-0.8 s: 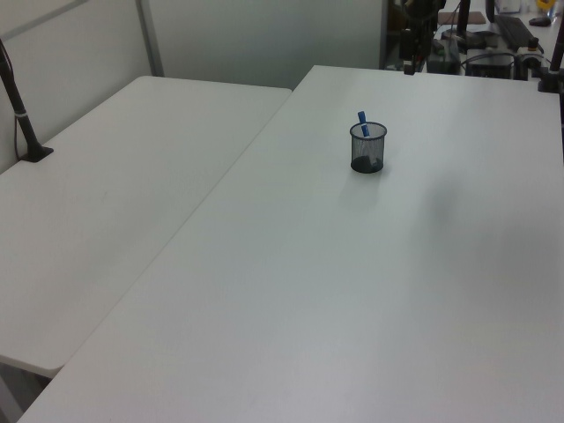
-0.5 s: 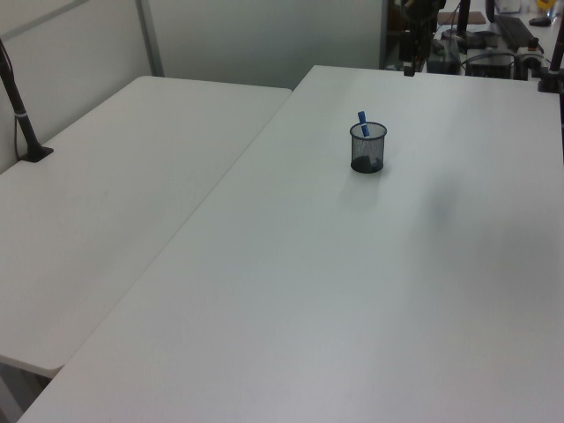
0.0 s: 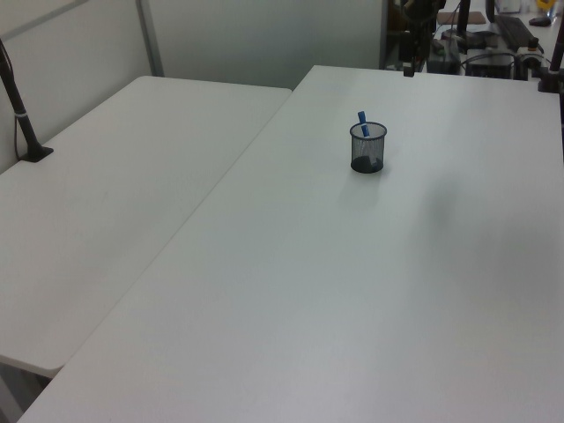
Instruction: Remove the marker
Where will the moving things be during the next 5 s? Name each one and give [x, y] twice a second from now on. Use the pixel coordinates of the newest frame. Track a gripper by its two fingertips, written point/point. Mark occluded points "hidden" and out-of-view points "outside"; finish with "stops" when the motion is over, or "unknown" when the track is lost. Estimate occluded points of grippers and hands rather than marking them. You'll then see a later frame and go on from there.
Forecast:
gripper: [424, 58]/[409, 76] [424, 57]/[409, 75] [424, 53]/[409, 71] [425, 53]/[409, 69] [409, 65]/[390, 77] [388, 80]/[368, 91] [377, 92]/[365, 99] [369, 105]/[357, 112] [369, 109]/[357, 116] [367, 114]/[358, 120] [364, 111]/[360, 114]

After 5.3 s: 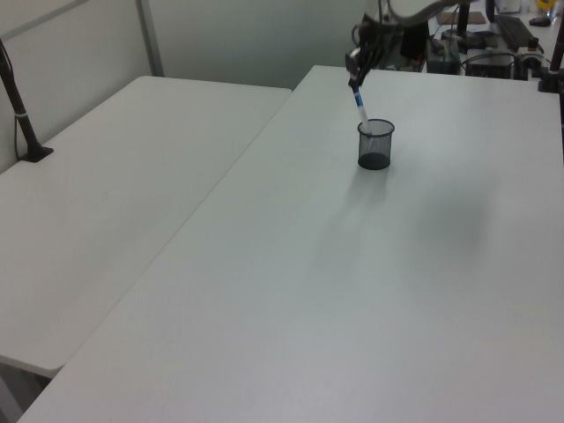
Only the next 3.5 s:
blue and white marker: [362, 113] [364, 77] [377, 164] [400, 221] [405, 229] stops
gripper: [357, 85]/[352, 86] [360, 46]/[355, 47] [358, 140]/[355, 143] [373, 205]/[371, 209] [377, 219]/[375, 228] [372, 182]/[361, 203] [406, 82]/[388, 95] [424, 59]/[405, 70]

